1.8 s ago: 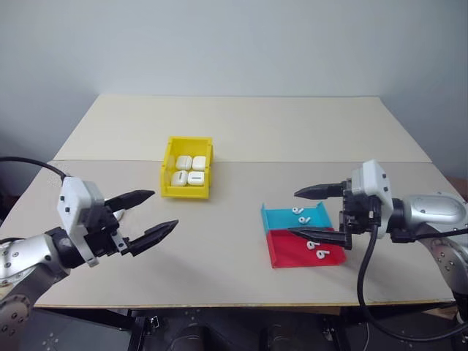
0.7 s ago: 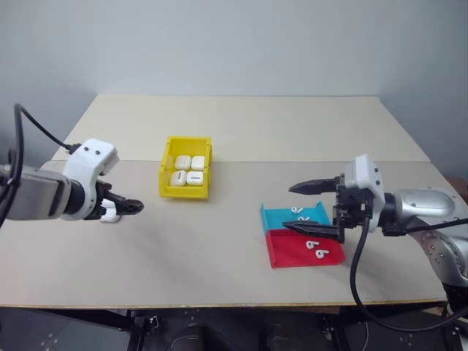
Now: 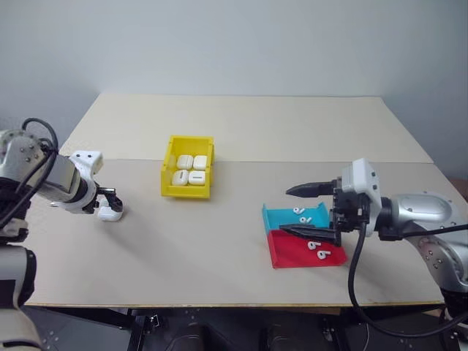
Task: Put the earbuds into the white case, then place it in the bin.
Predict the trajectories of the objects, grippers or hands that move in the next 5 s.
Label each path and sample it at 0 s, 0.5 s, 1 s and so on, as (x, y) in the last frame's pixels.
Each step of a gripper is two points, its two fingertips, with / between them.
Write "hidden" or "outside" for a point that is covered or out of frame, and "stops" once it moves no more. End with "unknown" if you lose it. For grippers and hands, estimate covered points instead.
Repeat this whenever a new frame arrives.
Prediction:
white earbud charging case: (110, 210) (110, 210) (110, 210) (130, 166) (196, 155) (234, 182) (239, 192) (243, 193) (244, 194) stops
left gripper: (110, 195)/(121, 208) (108, 202)/(125, 212) (105, 206)/(125, 213) (125, 166)/(147, 171) (192, 153)/(212, 169) (231, 175)/(247, 203) (236, 184)/(252, 213) (240, 186)/(257, 214) (241, 187)/(259, 215) stops
right gripper: (285, 192)/(279, 227) (284, 192)/(277, 227) (283, 193)/(275, 229) (281, 192)/(274, 228) (290, 196)/(283, 231) (308, 215)/(307, 245) (314, 230)/(316, 254) (310, 235)/(312, 257) (307, 240)/(308, 247) (307, 226)/(308, 230) (321, 236)/(321, 241)

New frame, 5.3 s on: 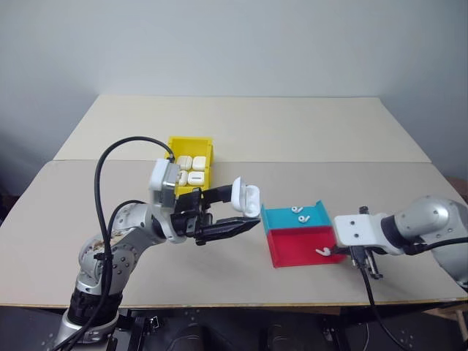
white earbud: (324, 252) (324, 252) (324, 249) hidden hidden (306, 244) (307, 242) (307, 242) (307, 242) (304, 217) (300, 185)
right gripper: (331, 246)/(331, 252) (328, 242)/(333, 259) (321, 236)/(327, 254) (312, 234)/(318, 249) (307, 232)/(313, 248) (305, 229)/(313, 249) (302, 230)/(309, 249) (303, 234)/(307, 251) (304, 236)/(307, 250) (301, 212)/(302, 223) (297, 181)/(295, 191)

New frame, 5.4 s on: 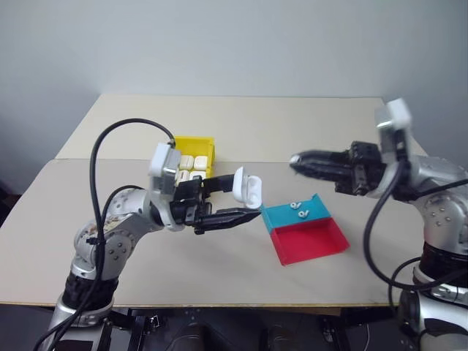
white earbud charging case: (247, 189) (259, 182) (257, 184) (251, 188) (244, 192) (238, 196) (238, 195) (235, 197) (234, 197) (238, 190) (243, 180)
white earbud: (296, 159) (265, 155) (262, 170) (255, 178) (248, 184) (242, 188) (241, 187) (238, 189) (238, 189) (242, 182) (247, 173)
white earbud: (303, 214) (303, 214) (303, 214) (302, 213) (300, 213) (299, 212) (299, 212) (299, 212) (298, 214) (289, 196) (277, 174)
left gripper: (244, 181)/(261, 211) (255, 175)/(272, 204) (254, 178)/(271, 208) (248, 182)/(265, 209) (241, 186)/(259, 213) (235, 189)/(254, 215) (234, 188)/(254, 215) (231, 189)/(252, 216) (230, 190)/(251, 216) (235, 183)/(254, 209) (240, 175)/(258, 200)
right gripper: (294, 156)/(290, 165) (263, 151)/(258, 159) (260, 165)/(255, 174) (270, 176)/(270, 191) (282, 190)/(287, 205) (292, 201)/(303, 217) (293, 207)/(302, 218) (294, 208)/(301, 218) (295, 211)/(299, 217) (286, 193)/(287, 200) (275, 171)/(273, 179)

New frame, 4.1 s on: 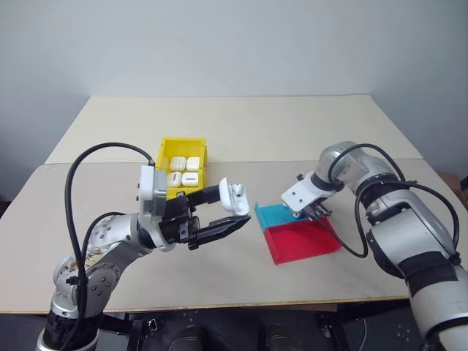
white earbud charging case: (234, 197) (239, 188) (244, 178) (250, 167) (250, 169) (250, 172) (252, 175) (261, 192) (264, 192) (224, 157) (190, 149)
white earbud: (238, 189) (243, 181) (248, 172) (254, 162) (254, 164) (254, 167) (257, 170) (265, 188) hidden hidden hidden
white earbud: (298, 214) (286, 191) (275, 169) (259, 156) (257, 168) (255, 179) (257, 184) (266, 198) hidden hidden hidden
left gripper: (230, 190)/(251, 216) (236, 182)/(255, 207) (241, 173)/(259, 198) (247, 163)/(264, 187) (247, 166)/(263, 190) (247, 169)/(263, 192) (249, 172)/(265, 196) (260, 186)/(271, 210) (260, 183)/(272, 205) (215, 153)/(236, 166) (176, 143)/(201, 146)
right gripper: (295, 211)/(298, 217) (284, 189)/(284, 196) (273, 166)/(270, 174) (257, 154)/(251, 162) (255, 162)/(249, 177) (255, 167)/(250, 187) (268, 162)/(265, 176) (249, 161)/(247, 165) (255, 186)/(254, 190) (269, 159)/(268, 161) (269, 171)/(268, 174)

